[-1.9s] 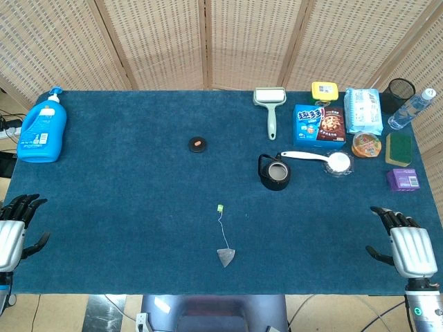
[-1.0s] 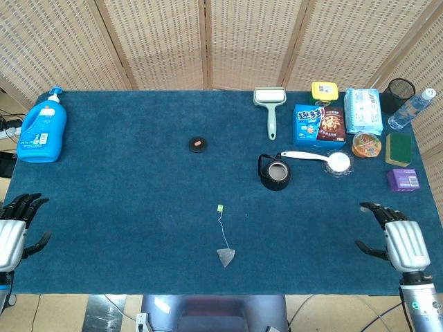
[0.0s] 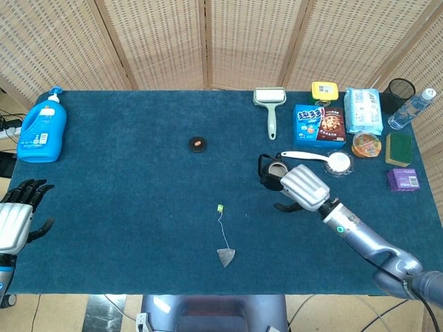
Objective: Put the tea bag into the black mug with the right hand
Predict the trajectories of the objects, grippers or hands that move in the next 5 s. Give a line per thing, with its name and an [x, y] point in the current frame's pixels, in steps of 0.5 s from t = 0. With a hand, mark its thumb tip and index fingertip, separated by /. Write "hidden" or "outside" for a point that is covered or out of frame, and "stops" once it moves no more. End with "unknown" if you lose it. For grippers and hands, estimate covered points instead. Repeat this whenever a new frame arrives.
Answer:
left hand: [53, 219]/[54, 186] [53, 213]/[54, 180] [53, 210]/[54, 177] [51, 211]/[53, 178] [49, 213]/[50, 180] [47, 214]/[47, 181] stops
right hand: [274, 205]/[262, 180] [244, 201]/[236, 188] [229, 202]/[223, 195] [227, 207]/[219, 200] [226, 211]/[218, 203] [226, 212]/[216, 203] [224, 211]/[216, 203] [222, 210]/[216, 205] stops

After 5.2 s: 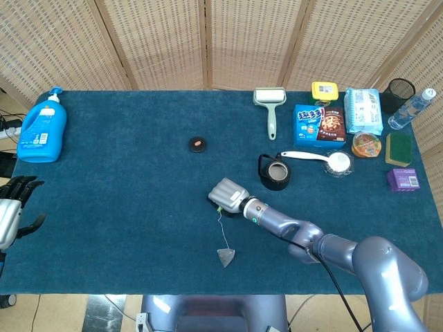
pyramid tea bag with string and tag: [225, 254] [225, 254] [224, 252] [226, 238] [236, 194] [237, 187] [258, 170] [265, 161] [265, 157] [289, 159] [276, 167]
left hand: [44, 214]/[44, 182] [43, 214]/[43, 182] [43, 215]/[43, 182] [47, 216]/[47, 183] [53, 218]/[55, 185] [53, 217]/[54, 183] [52, 216]/[54, 182] [51, 216]/[53, 182] stops
right hand: [221, 211]/[218, 207] [220, 210]/[216, 207] [220, 207]/[216, 204] [228, 196]/[224, 192] [248, 176]/[244, 172] [255, 156]/[253, 151] [272, 142]/[269, 138] [282, 139]/[279, 135] [289, 139]/[286, 135] [298, 137]/[295, 132] [291, 145]/[289, 141]

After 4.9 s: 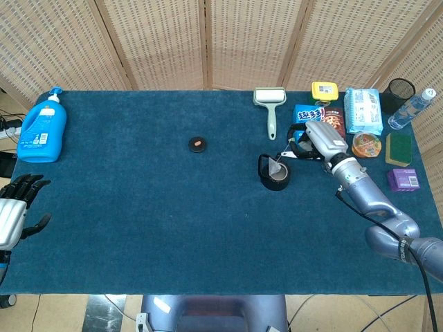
pyramid tea bag with string and tag: [275, 166] [278, 170] [278, 171] [279, 172] [279, 172] [279, 172] [278, 172] [279, 173] stops
left hand: [50, 214]/[51, 181] [48, 215]/[49, 182] [52, 215]/[54, 182] [53, 216]/[55, 183] [54, 216]/[56, 183] [54, 216]/[57, 183] [52, 217]/[55, 184] [53, 217]/[55, 184] [54, 218]/[56, 185] [55, 218]/[57, 185] [58, 221]/[59, 187]
right hand: [291, 143]/[289, 139] [294, 152]/[291, 148] [304, 166]/[300, 163] [304, 180]/[299, 174] [307, 180]/[295, 167] [303, 179]/[287, 164] [294, 180]/[280, 168] [297, 181]/[283, 170] [298, 186]/[284, 174] [298, 183]/[283, 169] [314, 177]/[299, 158]

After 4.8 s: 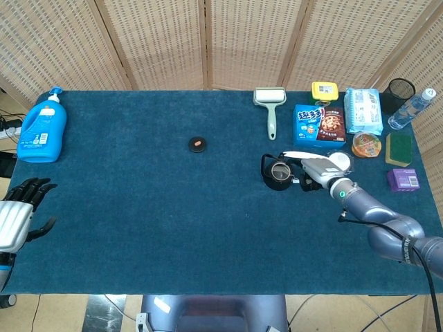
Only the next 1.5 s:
left hand: [55, 219]/[57, 185] [61, 225]/[62, 192] [65, 233]/[66, 201] [65, 241]/[66, 209]
right hand: [302, 179]/[285, 162] [331, 175]/[319, 153] [359, 195]/[351, 171] [381, 218]/[377, 193]

